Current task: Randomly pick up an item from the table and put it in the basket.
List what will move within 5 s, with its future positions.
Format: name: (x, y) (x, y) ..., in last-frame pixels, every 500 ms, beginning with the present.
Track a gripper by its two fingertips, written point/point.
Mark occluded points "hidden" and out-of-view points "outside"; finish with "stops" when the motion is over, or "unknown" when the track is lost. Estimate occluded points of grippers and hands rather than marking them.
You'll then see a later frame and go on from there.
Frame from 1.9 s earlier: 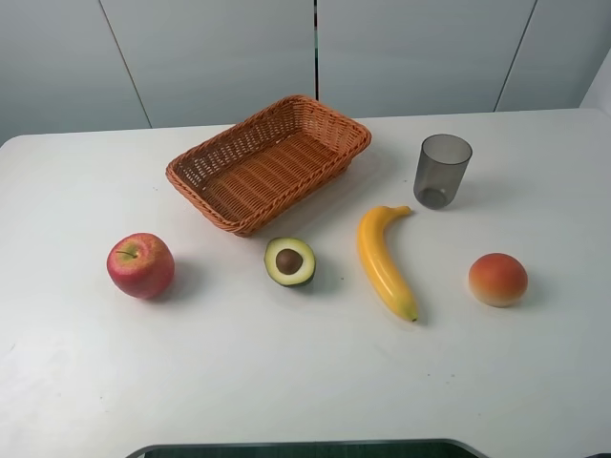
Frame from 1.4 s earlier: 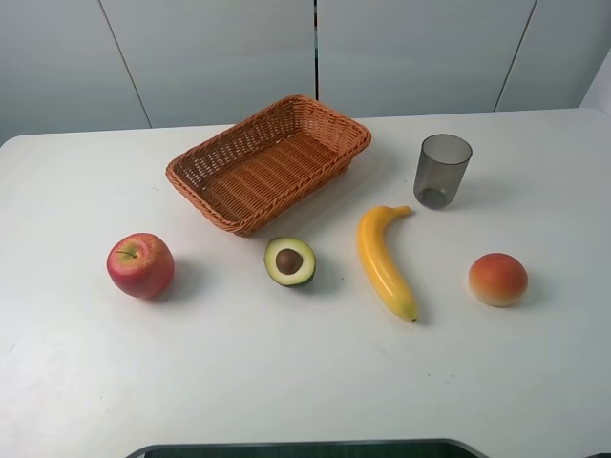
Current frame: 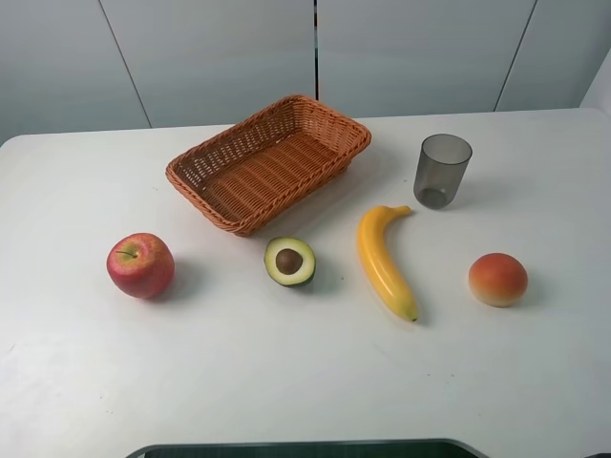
halved avocado: (289, 261) (289, 261) (289, 261) (289, 261) (289, 261) (289, 261) (292, 263) (294, 265) (303, 268) (325, 236) (300, 188)
black robot gripper: outside (424, 264)/(432, 202) (309, 292)/(341, 231) (266, 301)/(315, 240) (258, 300)/(321, 239) (270, 301)/(324, 243) (274, 297)/(319, 246) (279, 293)/(315, 248) (288, 290)/(319, 251) (306, 260)/(342, 220) (283, 212)/(317, 172)

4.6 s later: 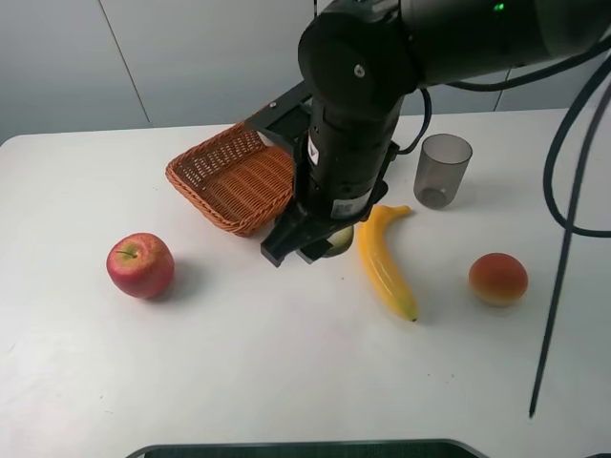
halved avocado: (327, 232) (297, 182) (269, 139) (257, 127) (270, 137) (289, 141) (293, 144) stops
black robot gripper: (308, 256)/(345, 216) (279, 206)/(314, 166) (255, 166)/(285, 125) (247, 159)/(268, 114) (245, 173)/(273, 118) (250, 171)/(298, 119) (321, 158)/(389, 133) (463, 155)/(524, 146) (601, 156)/(609, 153) outside outside

